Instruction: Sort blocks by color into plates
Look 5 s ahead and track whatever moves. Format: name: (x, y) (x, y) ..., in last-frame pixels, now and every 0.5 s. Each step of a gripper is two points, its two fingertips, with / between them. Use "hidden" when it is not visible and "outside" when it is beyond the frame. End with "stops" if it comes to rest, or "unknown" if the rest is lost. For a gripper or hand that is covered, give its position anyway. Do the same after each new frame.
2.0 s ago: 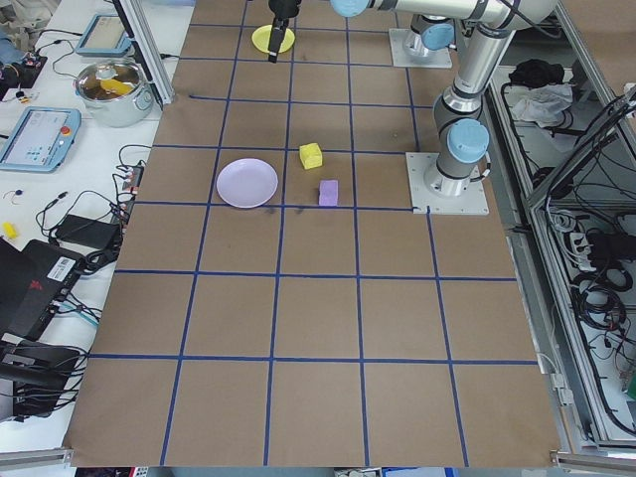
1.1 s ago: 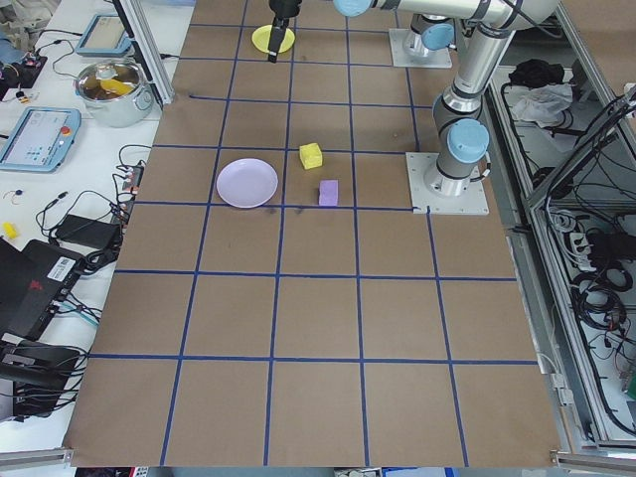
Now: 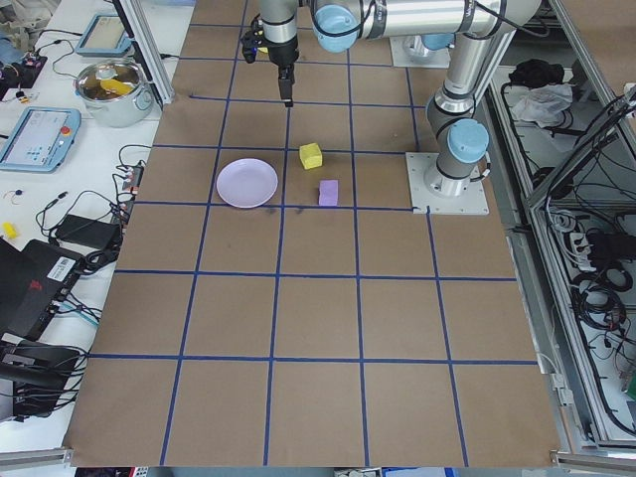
purple block: (329, 193) (329, 193) (329, 193) (329, 193) (329, 193) (329, 193) (318, 189) (304, 184) (288, 179) (251, 172) (245, 182)
right gripper: (288, 106)/(288, 102) (306, 138)/(306, 131) (323, 170)/(323, 159) (328, 188)/(328, 174) (329, 196)/(329, 181) (328, 202)/(328, 187) (317, 198)/(317, 184) (303, 192)/(303, 179) (286, 186)/(287, 173) (247, 182)/(250, 168) (243, 188)/(246, 174)

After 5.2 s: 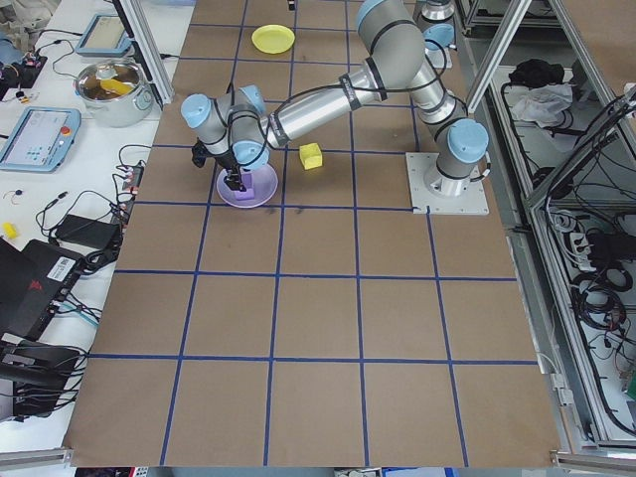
yellow block: (311, 156) (311, 156) (311, 156) (311, 156) (311, 156) (311, 156) (311, 156) (310, 150) (308, 145) (305, 112) (303, 87)
right gripper: (241, 191)/(244, 177) (245, 169)/(247, 158) (255, 154)/(256, 145) (282, 157)/(281, 146) (303, 160)/(300, 146) (307, 162)/(305, 148) (312, 164)/(309, 149) (312, 157)/(309, 143) (312, 149)/(308, 138) (308, 117)/(305, 106) (306, 92)/(304, 82)

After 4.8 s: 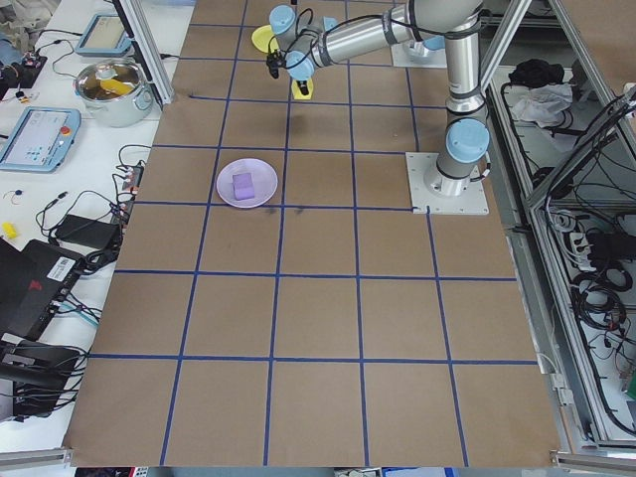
right gripper: (305, 93)/(302, 83) (308, 91)/(306, 80) (310, 88)/(310, 77) (306, 82)/(307, 72) (297, 74)/(298, 65) (291, 66)/(293, 57) (294, 56)/(296, 49) (298, 47)/(299, 41) stops
left gripper: (294, 4)/(294, 1) outside outside outside outside outside outside (310, 71)/(311, 62) (310, 77)/(311, 67) (310, 84)/(311, 73) (308, 83)/(309, 72)

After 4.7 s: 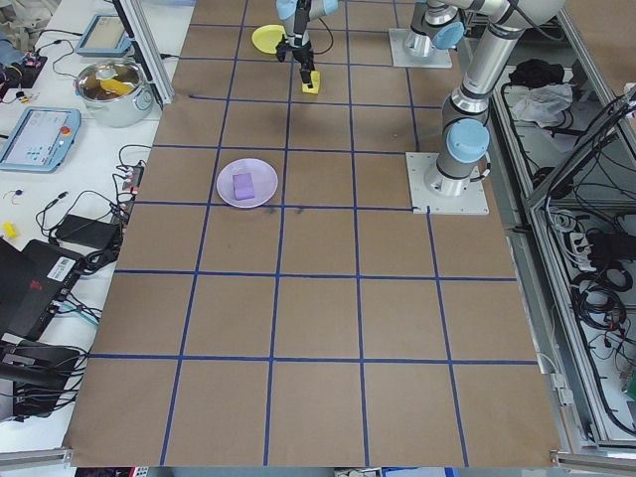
yellow block: (311, 81) (308, 76) (297, 57) (277, 24) (273, 22) (272, 28) (269, 31) stops
left gripper: (310, 86)/(311, 76) (307, 81)/(308, 70) (296, 61)/(297, 51) (276, 28)/(278, 19) (272, 26)/(274, 17) (272, 31)/(273, 22) (268, 20)/(270, 12) (265, 12)/(267, 5) outside outside outside

